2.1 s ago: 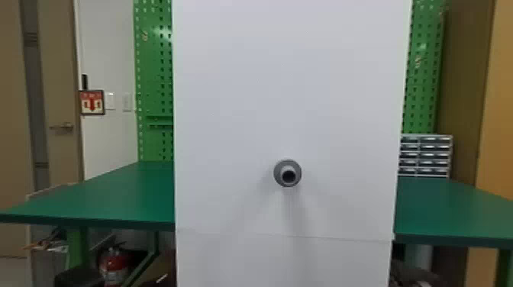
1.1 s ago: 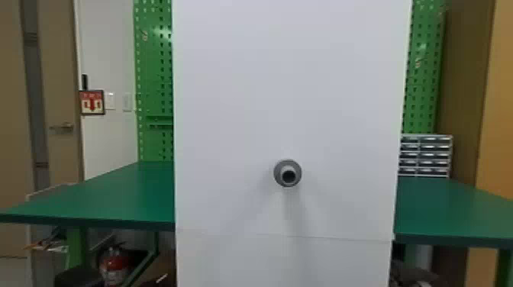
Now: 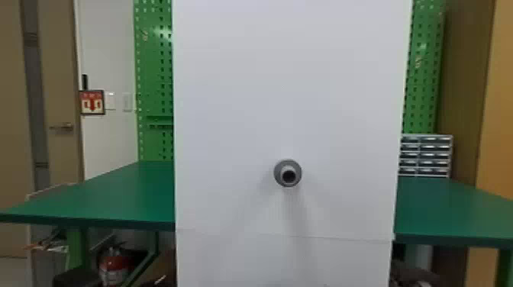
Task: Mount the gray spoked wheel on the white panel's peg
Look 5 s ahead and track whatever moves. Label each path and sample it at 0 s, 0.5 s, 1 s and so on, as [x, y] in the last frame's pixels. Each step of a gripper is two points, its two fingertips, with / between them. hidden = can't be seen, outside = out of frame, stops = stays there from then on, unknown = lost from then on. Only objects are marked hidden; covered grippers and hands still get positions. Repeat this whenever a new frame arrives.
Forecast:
gray spoked wheel: hidden [289, 285] [283, 251] [281, 211] [281, 179] [289, 171] [292, 172] [293, 173] [293, 175] stops
robot's right gripper: outside [343, 283]/[348, 284] [335, 240]/[340, 240] [334, 201]/[339, 202] [338, 175]/[344, 175] [345, 168]/[351, 169] [348, 169]/[354, 170] [349, 170]/[354, 171] [345, 173]/[351, 174] stops

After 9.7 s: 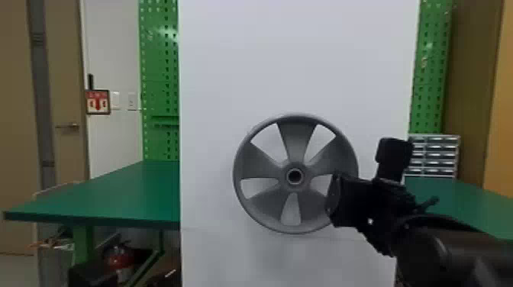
robot's right gripper: [344, 171]/[349, 172] [342, 174]/[347, 175] [342, 175]/[346, 176] [333, 172]/[358, 181] [327, 172]/[367, 185] [325, 172]/[365, 185] [317, 173]/[357, 187] [311, 191]/[354, 203] [308, 225]/[353, 234] [314, 275]/[361, 282] outside

